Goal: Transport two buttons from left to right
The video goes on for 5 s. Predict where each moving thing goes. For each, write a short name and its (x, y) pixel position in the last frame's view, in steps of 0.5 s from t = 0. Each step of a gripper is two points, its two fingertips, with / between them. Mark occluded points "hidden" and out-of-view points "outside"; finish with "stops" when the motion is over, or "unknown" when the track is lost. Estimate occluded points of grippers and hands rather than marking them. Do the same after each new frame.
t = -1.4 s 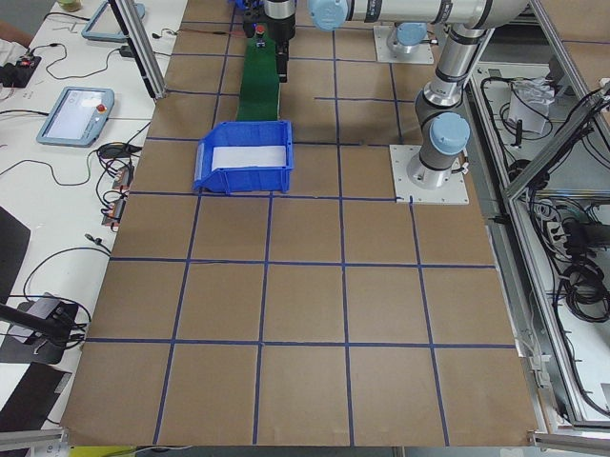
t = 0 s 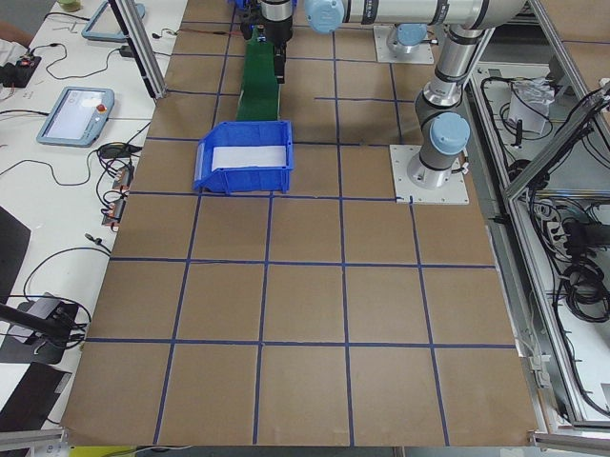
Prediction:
robot's right gripper: (270, 21)/(250, 19) (269, 21)/(249, 19) (269, 22)/(249, 21) (269, 23)/(250, 22) (268, 23)/(250, 22) (261, 21)/(253, 21) outside outside outside outside outside

